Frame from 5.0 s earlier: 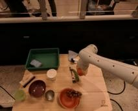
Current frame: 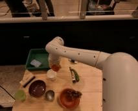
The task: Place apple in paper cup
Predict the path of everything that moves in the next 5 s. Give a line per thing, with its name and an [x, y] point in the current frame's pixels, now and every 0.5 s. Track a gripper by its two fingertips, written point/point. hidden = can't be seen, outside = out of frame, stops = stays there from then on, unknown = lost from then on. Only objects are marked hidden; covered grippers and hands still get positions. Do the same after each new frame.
red apple: [56, 68] [55, 68] [55, 68] [55, 68] [55, 69] [55, 69] [54, 69] [54, 69] stops
robot's right gripper: [54, 69]/[53, 69] [54, 70]/[53, 70] [54, 70]/[53, 70] [53, 71]/[53, 71] [53, 72]/[52, 72] [53, 72]/[52, 73] [52, 73]/[51, 73] [52, 73]/[51, 73] [53, 72]/[51, 73] [57, 72]/[49, 73] [60, 72]/[46, 73]

